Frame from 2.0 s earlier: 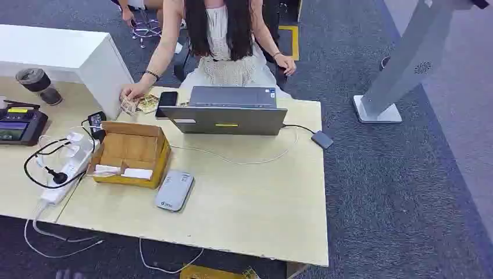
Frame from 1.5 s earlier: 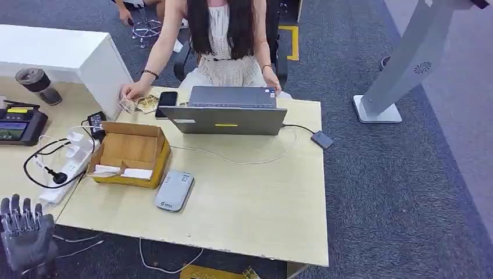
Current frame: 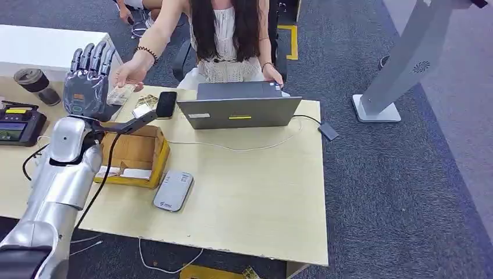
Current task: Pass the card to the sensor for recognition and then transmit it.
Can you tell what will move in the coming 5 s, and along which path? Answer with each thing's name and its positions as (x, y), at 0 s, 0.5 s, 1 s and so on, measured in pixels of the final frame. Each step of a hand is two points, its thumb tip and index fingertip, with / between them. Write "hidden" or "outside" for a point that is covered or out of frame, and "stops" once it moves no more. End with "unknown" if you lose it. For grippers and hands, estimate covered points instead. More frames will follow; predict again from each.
gray laptop: (239, 107) (239, 107) (239, 107) (239, 107) (254, 111) stops
robot hand: (122, 103)/(112, 49) (127, 101)/(125, 75) (135, 102)/(135, 90) (157, 126)/(158, 114) (182, 171)/(183, 161) (186, 177)/(187, 166) (191, 182)/(190, 172) (189, 162)/(189, 152) (174, 107)/(174, 95) (159, 83)/(158, 66) (162, 102)/(156, 58)
human hand on the left: (119, 86)/(115, 86) (139, 82)/(136, 86) (187, 76)/(190, 89) (212, 80)/(199, 92) (215, 87)/(204, 101) (195, 83)/(188, 96) (169, 91)/(162, 100) (160, 93)/(153, 102) (159, 90)/(150, 93) (156, 84)/(147, 83) (145, 80)/(137, 80)
human hand on the right: (271, 80)/(281, 86) (272, 80)/(282, 87) (276, 80)/(283, 89) (273, 82)/(281, 90) (275, 82)/(286, 90) (278, 83)/(287, 92) (276, 83)/(284, 92) (261, 84)/(268, 91) (254, 85)/(260, 91) stops

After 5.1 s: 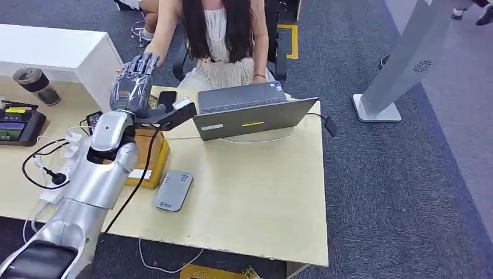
robot hand: (163, 107)/(156, 56) (171, 143)/(164, 94) (153, 178)/(150, 132) (131, 194)/(127, 150) (116, 192)/(108, 149) (111, 188)/(102, 146) (113, 185)/(103, 144) (112, 185)/(101, 144) (110, 177)/(107, 162) (113, 179)/(112, 169) (112, 170)/(109, 160)
human hand on the left: (143, 79)/(134, 79) (127, 89)/(121, 89) (130, 94)/(123, 94) (134, 95)/(127, 97) (136, 94)/(131, 96) (135, 91)/(131, 92) (134, 91)/(130, 92) (134, 91)/(130, 92) (134, 91)/(130, 92) (134, 91)/(130, 92) (128, 84)/(123, 84)

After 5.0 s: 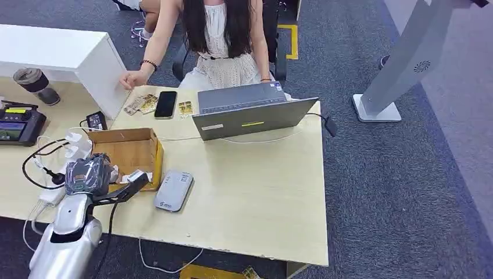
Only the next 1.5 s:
robot hand: (112, 170)/(109, 160) (106, 133)/(103, 123) (108, 84)/(104, 72) (103, 82)/(100, 66)
human hand on the left: (128, 84)/(123, 84) (108, 85)/(110, 98) (103, 78)/(108, 102) (103, 73)/(105, 81)

